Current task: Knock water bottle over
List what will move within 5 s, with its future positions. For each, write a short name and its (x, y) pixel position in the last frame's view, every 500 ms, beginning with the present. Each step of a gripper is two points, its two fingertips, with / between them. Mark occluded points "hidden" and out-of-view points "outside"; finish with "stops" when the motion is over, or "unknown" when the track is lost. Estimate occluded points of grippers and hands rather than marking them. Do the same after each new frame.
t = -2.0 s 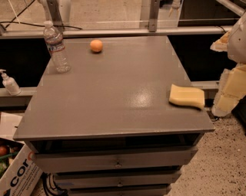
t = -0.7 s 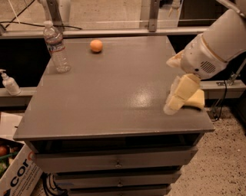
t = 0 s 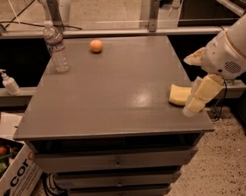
robot gripper with yellow fingers: (187, 114)/(185, 60) (175, 101)/(177, 52) (155, 83)/(162, 42) (132, 77)/(142, 38) (116, 78)/(128, 39) (103, 77)/(115, 39) (91, 76)/(104, 39) (80, 73)/(94, 39) (70, 69)/(86, 38) (60, 66)/(78, 36) (51, 62)/(70, 34)

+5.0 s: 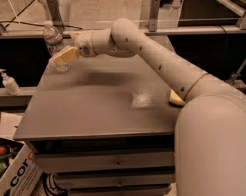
clear plastic water bottle: (56, 47) (54, 48) (52, 48) (59, 44) (67, 35) (75, 33) (86, 44) (97, 56) (102, 63) (104, 66) (106, 69)
robot gripper with yellow fingers: (51, 62)/(70, 34) (47, 58)/(63, 36) (42, 53)/(56, 39) (52, 46)/(62, 35) (61, 38)/(71, 26) (70, 37)/(77, 24) (81, 49)/(85, 35) (92, 62)/(94, 48) (98, 68)/(99, 54) (100, 72)/(101, 57) (103, 75)/(102, 60)

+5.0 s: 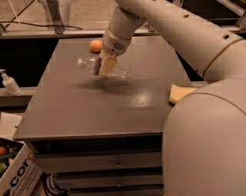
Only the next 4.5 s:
clear plastic water bottle: (106, 69) (109, 74) (112, 78) (113, 80) (110, 77) (109, 75) (111, 78) (112, 80) (111, 77) (110, 74)
robot gripper with yellow fingers: (103, 75)/(102, 60) (104, 80)/(101, 57) (105, 85)/(99, 53) (105, 88)/(99, 50) (105, 85)/(105, 45) (109, 83)/(114, 43) (111, 82)/(117, 43) (121, 81)/(125, 42) (141, 81)/(146, 42) (155, 82)/(160, 42)

